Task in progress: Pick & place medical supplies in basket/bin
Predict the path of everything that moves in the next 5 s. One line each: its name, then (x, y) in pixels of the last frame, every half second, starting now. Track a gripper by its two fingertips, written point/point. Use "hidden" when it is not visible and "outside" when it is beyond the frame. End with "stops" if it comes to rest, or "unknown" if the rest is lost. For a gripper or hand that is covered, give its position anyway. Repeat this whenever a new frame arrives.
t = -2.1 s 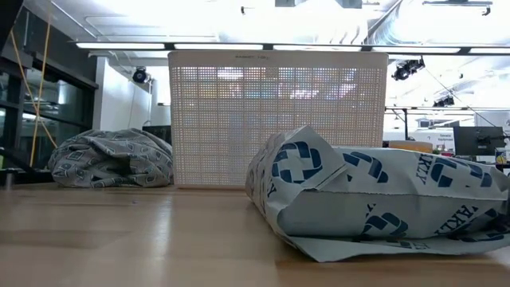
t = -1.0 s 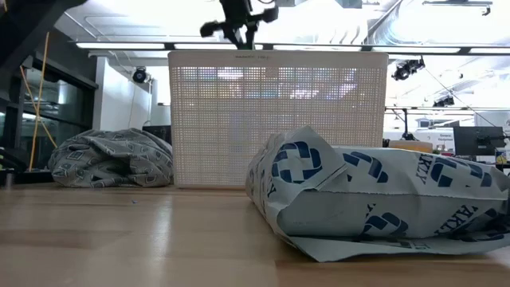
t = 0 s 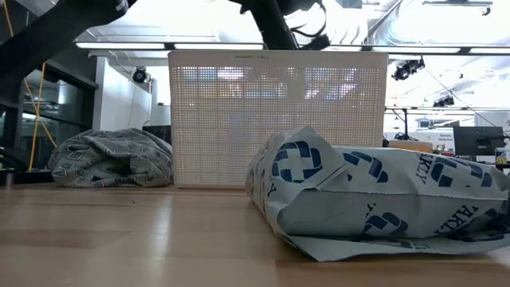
robot's left gripper: (299, 93)/(307, 90) (296, 109)/(304, 106) (298, 126)/(306, 124) (296, 128)/(306, 126) (301, 127)/(311, 124) (303, 126)/(314, 123) (299, 128)/(322, 120) (305, 113)/(330, 100) (307, 75)/(329, 56) (308, 23)/outside outside

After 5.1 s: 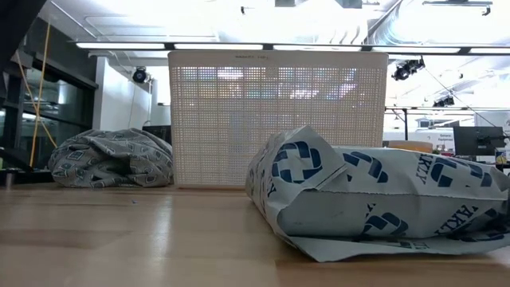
white paper package with blue logos: (378, 196) (378, 196) (378, 196) (378, 196) (378, 196) (382, 196) (405, 197) (415, 193) (424, 189) (403, 95) (376, 14)
robot's left gripper: outside outside (225, 17)/outside (226, 99)/(284, 71) (232, 138)/(291, 113) (251, 177)/(314, 153) (258, 184)/(323, 159) (276, 179)/(306, 167) (307, 150)/(319, 145) (312, 92)/(319, 88) outside

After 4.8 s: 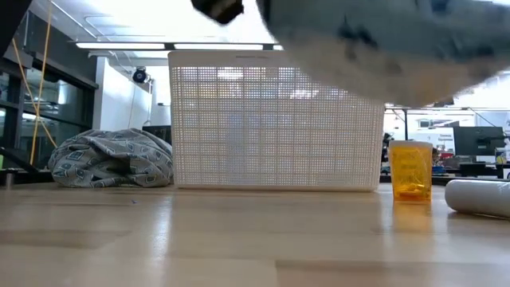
white paper package with blue logos: (390, 38) (368, 2) hidden (304, 17) (289, 46) (298, 82) hidden hidden hidden hidden hidden
robot's left gripper: (317, 25)/(322, 22) outside outside (277, 2)/(278, 1) (274, 22)/(275, 20) (289, 53)/(290, 51) (294, 71)/(296, 70) (298, 86)/(300, 85) (300, 92)/(302, 91) (304, 104)/(306, 103) (303, 108)/(306, 106)

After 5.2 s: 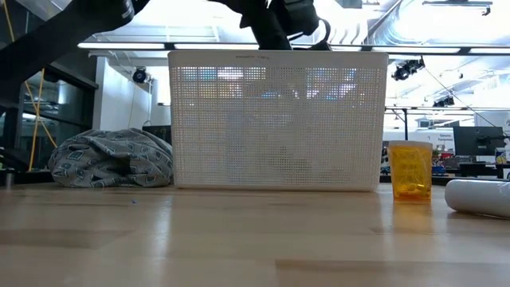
robot's left gripper: (300, 109)/(308, 105) (297, 110)/(314, 101) (313, 88)/(330, 73) (314, 47)/(329, 28) outside outside outside outside outside outside outside

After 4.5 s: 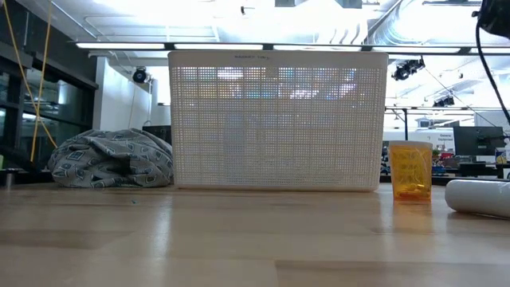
robot's right gripper: outside outside outside (440, 63)/(439, 63) (434, 71)/(425, 84) (445, 94)/(432, 112) (414, 104)/(410, 120) (403, 105)/(400, 121) (406, 105)/(400, 121) (422, 94)/(409, 119) (416, 94)/(400, 121)

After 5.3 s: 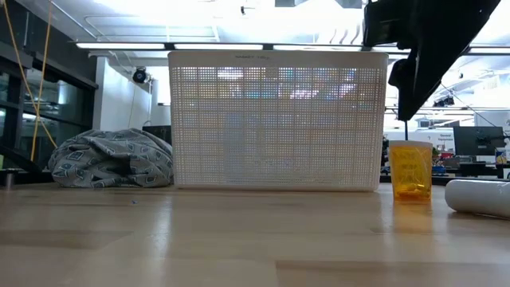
orange pill bottle with white cap: (411, 171) (411, 171) (411, 171) (411, 171) (411, 171) (411, 171) (411, 171) (411, 171) (411, 170) (410, 165) (409, 159)
robot's right gripper: (417, 93)/(401, 121) (406, 99)/(397, 121) (417, 107)/(409, 126) (417, 129)/(407, 143) (413, 155)/(403, 160) (409, 154)/(402, 160) (406, 155)/(400, 159) (411, 158)/(405, 159) (410, 158)/(405, 159) (410, 158)/(406, 159) (414, 155)/(409, 157)

